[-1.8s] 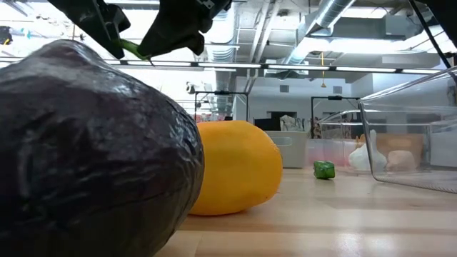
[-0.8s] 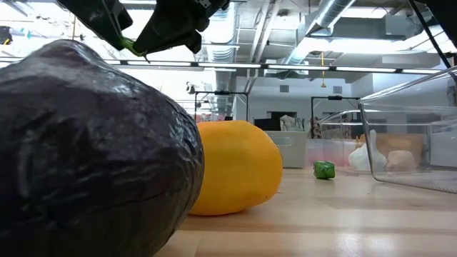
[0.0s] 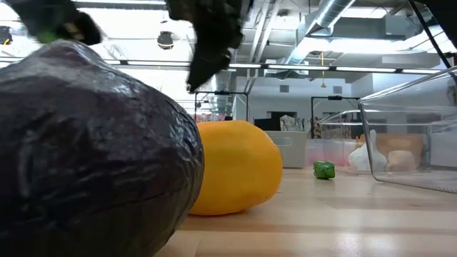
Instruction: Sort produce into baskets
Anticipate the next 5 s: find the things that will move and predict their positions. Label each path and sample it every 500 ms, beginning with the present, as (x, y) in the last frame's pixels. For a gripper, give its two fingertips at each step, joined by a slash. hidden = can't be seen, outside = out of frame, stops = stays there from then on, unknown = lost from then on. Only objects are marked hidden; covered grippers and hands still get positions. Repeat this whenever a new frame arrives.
thick green pepper: (324, 170) (324, 170) (324, 170) (324, 170) (324, 170) (324, 170) (313, 170) (303, 171) stops
clear plastic bin: (413, 133) (413, 133) (413, 133) (417, 134) (423, 135) stops
robot's left gripper: (44, 37)/(42, 35) outside outside outside outside (0, 69)/outside (0, 69)/outside (6, 70)/outside (8, 70)/outside (8, 69)/outside (13, 71)/outside
robot's right gripper: (188, 83)/(191, 91) (265, 113)/(261, 117) (287, 116)/(285, 118) (316, 111)/(310, 113) (373, 134)/(363, 132) (324, 144)/(320, 143) (331, 170)/(327, 168) (324, 176)/(323, 174) (317, 165)/(323, 165) (317, 163)/(326, 165) (309, 166)/(320, 166)

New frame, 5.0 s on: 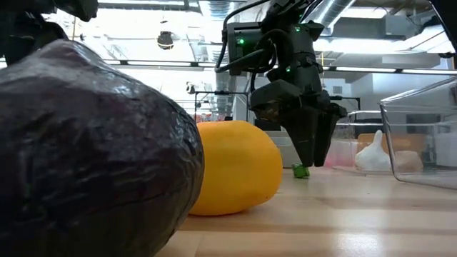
thick green pepper: (301, 170) (302, 170) (302, 170) (299, 170) (287, 169) hidden hidden hidden hidden hidden hidden
robot's left gripper: (12, 71)/outside (16, 71)/outside (21, 73)/(1, 59) (21, 73)/(1, 59) (21, 73)/(1, 59) (21, 73)/(1, 59) (21, 73)/(1, 59) (70, 69)/(56, 56) (145, 29)/(136, 12) (193, 55)/(188, 39) (226, 131)/(234, 127)
robot's right gripper: (309, 166)/(320, 166) (291, 150)/(298, 152) (301, 151)/(294, 152) (313, 167)/(304, 165) (300, 176)/(293, 173) (288, 175)/(287, 174) (278, 174)/(278, 174) (254, 169)/(254, 169) (252, 151)/(252, 151) (270, 76)/(270, 76) (298, 54)/(297, 54)

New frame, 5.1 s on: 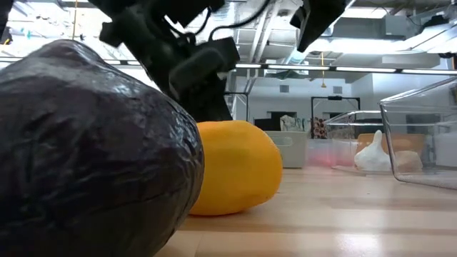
thick green pepper: hidden hidden hidden (194, 118) (40, 38) hidden hidden hidden hidden hidden hidden
robot's left gripper: (230, 144)/(238, 142) (232, 173)/(241, 177) (235, 174)/(237, 176) (196, 133)/(194, 130) (40, 46)/(32, 33) outside outside outside outside outside outside
robot's right gripper: (300, 53)/(299, 53) (301, 55)/(301, 56) (301, 55)/(301, 56) (302, 55)/(301, 56) (301, 55)/(300, 56) (303, 52)/(301, 55) (305, 46)/(300, 60) (281, 20)/(282, 44) (271, 15)/(254, 56) (240, 88)/(215, 105) (241, 157)/(215, 152)

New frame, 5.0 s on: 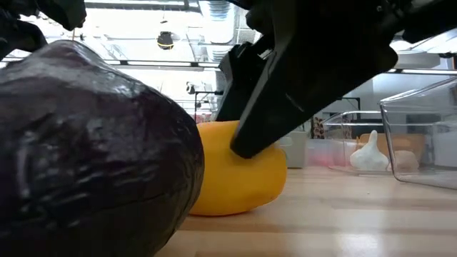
yellow mango: (226, 168) (236, 127) (256, 81) (309, 55) (342, 75) (351, 80) (360, 85) (365, 89) (364, 89) (368, 92) (372, 96)
clear plastic bin: (423, 136) (423, 136) (423, 136) (421, 135) (418, 134) (416, 134) stops
robot's left gripper: outside outside outside outside (24, 77)/outside (30, 76)/(2, 50) (30, 76)/(2, 50) (30, 76)/(2, 50) (54, 77)/(34, 56) (61, 76)/(40, 54) (107, 61)/(90, 37)
robot's right gripper: (241, 157)/(215, 152) (242, 177)/(219, 168) (267, 73)/(248, 87) (317, 55)/(315, 55) (342, 78)/(348, 74) (356, 87)/(366, 82) (360, 90)/(372, 85) (360, 90)/(372, 86) (358, 90)/(370, 85) (354, 89)/(366, 87) (365, 93)/(379, 91)

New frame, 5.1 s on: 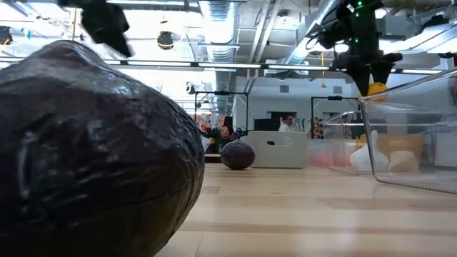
yellow mango: (373, 96) (370, 99) (366, 100) (364, 106) (363, 122) (362, 137) (361, 146) stops
robot's left gripper: (126, 55)/(113, 33) (207, 18)/outside (195, 80)/(197, 68) (188, 97)/(188, 90) (187, 97)/(188, 90) (187, 97)/(188, 90) (188, 97)/(188, 90) (188, 97)/(188, 90) (188, 96)/(189, 89) (188, 95)/(189, 91) (170, 108)/(163, 110)
robot's right gripper: (366, 95)/(381, 93) (361, 99)/(375, 97) (361, 99)/(375, 97) (356, 100)/(370, 98) (356, 100)/(370, 98) (357, 100)/(373, 98) (358, 100)/(378, 96) (344, 98)/(362, 96) (330, 89)/(344, 90) (297, 69)/(309, 77) (292, 55)/(301, 67)

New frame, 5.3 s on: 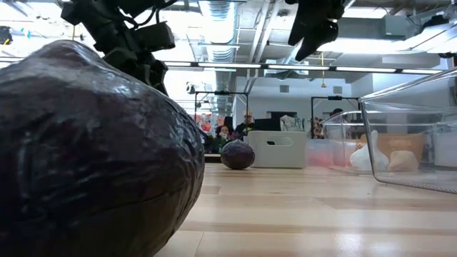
robot's left gripper: (170, 110)/(162, 113) (176, 105)/(174, 107) (177, 115)/(170, 119) (171, 143)/(160, 153) (167, 163)/(156, 172) (213, 124)/(212, 121) (296, 20)/outside outside outside outside outside
robot's right gripper: (288, 46)/(296, 61) (291, 42)/(297, 58) (290, 42)/(297, 58) (291, 42)/(297, 58) (291, 42)/(298, 58) (303, 39)/(307, 55) outside/(315, 19) outside/(317, 12) stops

